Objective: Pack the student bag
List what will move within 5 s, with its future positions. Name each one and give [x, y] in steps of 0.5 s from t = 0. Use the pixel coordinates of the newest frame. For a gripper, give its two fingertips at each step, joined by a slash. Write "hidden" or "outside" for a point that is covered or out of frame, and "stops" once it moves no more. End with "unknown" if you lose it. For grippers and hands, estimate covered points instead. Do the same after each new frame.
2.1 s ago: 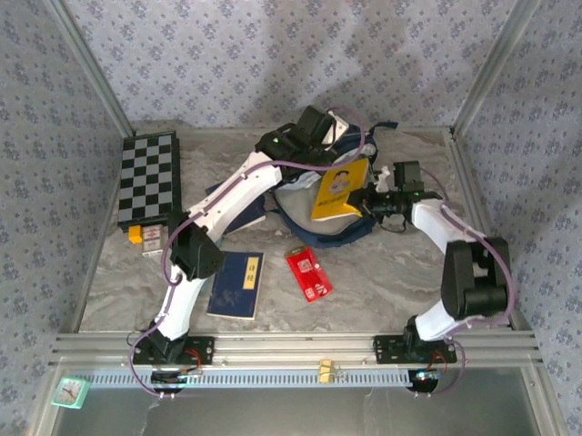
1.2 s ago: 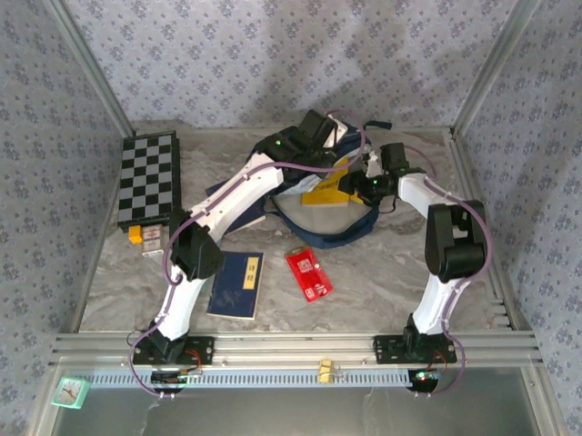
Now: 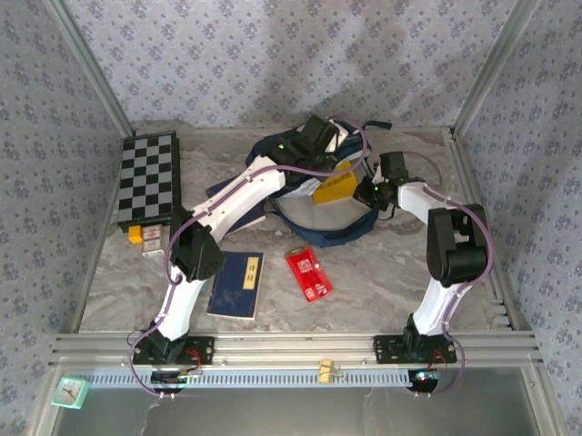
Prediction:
blue book with yellow label: [236, 284] [236, 284] [236, 284] [236, 284] [236, 284] [241, 283] [250, 280] stops
robot's left gripper: [322, 158]/[322, 159] [320, 172]/[328, 177] [256, 209]/[274, 210] [215, 269]/[234, 263] [212, 288]/[234, 278] [218, 292]/[242, 280] [220, 289]/[237, 278] [227, 293]/[239, 286] stops
robot's right gripper: [356, 196]/[359, 197] [362, 198]/[373, 203] [324, 241]/[338, 244] [297, 260]/[311, 262] [293, 263]/[307, 265] [294, 261]/[309, 263] [271, 270]/[284, 271] [261, 277]/[274, 278] [252, 272]/[265, 273] [252, 274]/[263, 274] [265, 279]/[278, 278]

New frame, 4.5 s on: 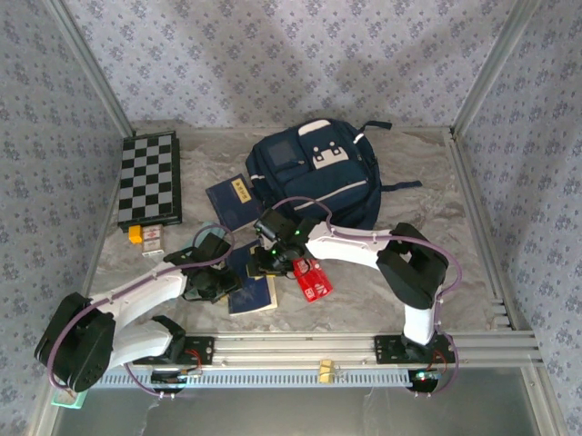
blue book with yellow label: [250, 278] [250, 278] [250, 278] [250, 268] [251, 252] [259, 232] [273, 210] [283, 193] [288, 184] [298, 176] [299, 179]
robot's left gripper: [227, 294]/[238, 288] [228, 294]/[238, 288] [228, 294]/[238, 289] [228, 294]/[238, 288] [228, 283]/[242, 276] [233, 240]/[251, 230] [254, 220]/[265, 215] [273, 215]/[276, 214] [281, 202]/[282, 201] [290, 195]/[291, 194] [291, 197]/[293, 196]
robot's right gripper: [253, 274]/[264, 274] [265, 279]/[278, 278] [261, 278]/[272, 278] [261, 276]/[267, 276] [259, 266]/[260, 266] [283, 216]/[283, 216] [301, 198]/[301, 198] [304, 199]/[304, 199] [309, 200]/[318, 209] [310, 190]/[315, 200] [314, 194]/[316, 197]

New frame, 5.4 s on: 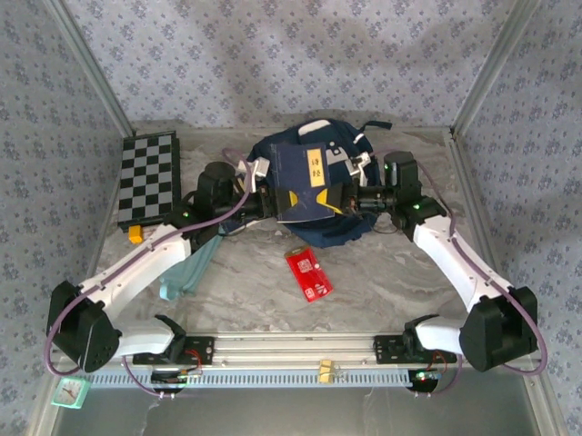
blue book with yellow label: [303, 183] [346, 198] [378, 218] [387, 219] [392, 219] [371, 212] [340, 201] [334, 190] [331, 186] [328, 183] hidden
robot's left gripper: [291, 201]/[296, 199] [292, 211]/[308, 216] [316, 206]/[330, 220] [326, 203]/[336, 216] [333, 205]/[333, 205] [323, 171]/[323, 171] [320, 166]/[320, 166] [319, 164]/[319, 164] [319, 164]/[320, 164] [320, 164]/[320, 164] [318, 178]/[322, 180]
robot's right gripper: [319, 199]/[319, 200] [358, 212]/[359, 213] [391, 232]/[392, 234] [397, 232]/[398, 234] [398, 232]/[399, 234] [376, 226]/[377, 227] [345, 201]/[346, 202] [352, 196]/[362, 203] [348, 220]/[349, 221] [350, 199]/[354, 201] [363, 208]/[373, 212]

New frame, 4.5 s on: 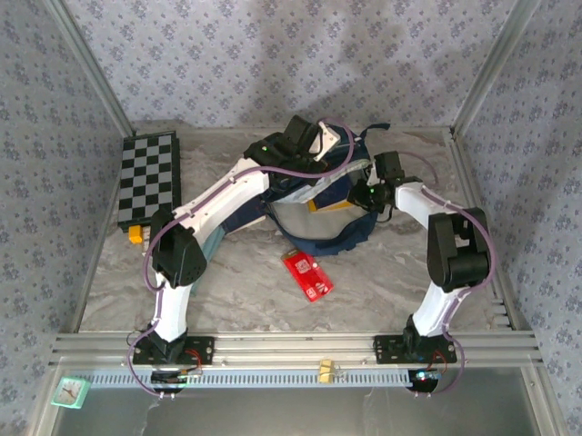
navy backpack: [316, 188] [314, 187] [313, 186] [312, 185] [312, 185] [313, 185] [317, 181] [320, 177] stops
robot's left gripper: [320, 164]/[320, 164] [318, 178]/[322, 181] [268, 187]/[287, 188] [217, 232]/[238, 222] [227, 231]/[245, 219] [208, 226]/[224, 212] [210, 226]/[226, 212] [211, 223]/[226, 210] [206, 221]/[222, 207] [213, 222]/[227, 211] [214, 223]/[227, 212]
robot's right gripper: [350, 199]/[354, 201] [363, 208]/[373, 212] [336, 229]/[348, 232] [301, 246]/[316, 248] [274, 240]/[289, 241] [253, 228]/[268, 229] [257, 212]/[273, 212] [249, 213]/[264, 212] [250, 217]/[265, 216] [249, 215]/[261, 215] [243, 213]/[256, 214]

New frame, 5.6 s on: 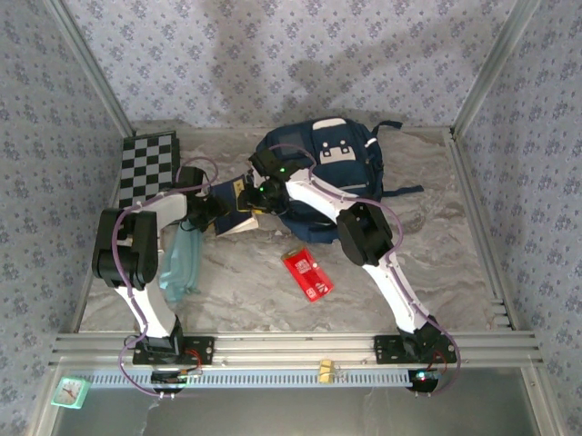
blue book with yellow label: [233, 205] [238, 201] [247, 194] [275, 181] [296, 186] [295, 181] [298, 176] [307, 168] [310, 165] [313, 173] [360, 195]
robot's left gripper: [214, 223]/[227, 213] [214, 223]/[227, 213] [209, 209]/[225, 197] [224, 197]/[240, 184] [262, 199]/[275, 189] [280, 194]/[284, 190] [286, 187]/[287, 186] [296, 177]/[297, 176] [296, 178]/[297, 177] [297, 183]/[299, 182] [293, 192]/[309, 197]
robot's right gripper: [242, 209]/[252, 211] [244, 209]/[246, 209] [250, 197]/[251, 197] [285, 190]/[286, 190] [310, 195]/[311, 195] [312, 194]/[312, 194] [314, 195]/[318, 198] [314, 188]/[323, 200] [324, 180]/[327, 187] [326, 191]/[327, 191] [369, 207]/[370, 208]

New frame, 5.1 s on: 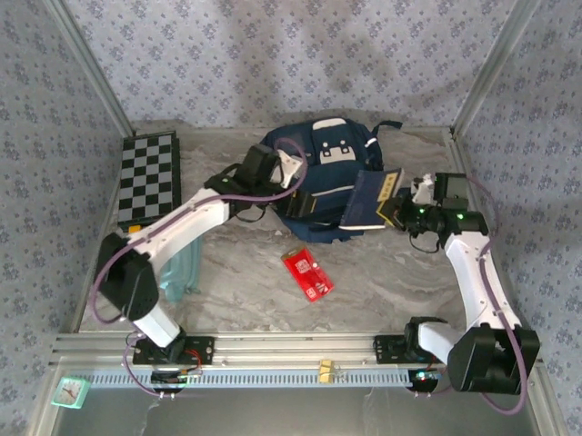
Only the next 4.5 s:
navy backpack: [320, 177] [320, 177] [320, 176] [313, 177] [297, 186] [292, 185] stops
blue book with yellow label: [372, 200] [383, 205] [391, 210] [377, 212] [341, 211] [312, 188] [303, 187] [301, 187] [298, 183] hidden
robot's left gripper: [295, 196]/[312, 203] [307, 195]/[323, 211] [325, 195]/[333, 205] [326, 189]/[326, 190] [298, 161]/[299, 161] [295, 161]/[296, 161] [291, 162]/[292, 163] [290, 166]/[291, 166] [290, 165]/[291, 166] [291, 183]/[301, 185]
robot's right gripper: [378, 210]/[379, 212] [396, 219]/[397, 221] [396, 221]/[397, 222] [395, 223]/[396, 224] [351, 220]/[352, 222] [317, 189]/[318, 190] [319, 195]/[331, 201] [310, 216]/[315, 217] [313, 192]/[317, 194] [340, 203]/[349, 206]

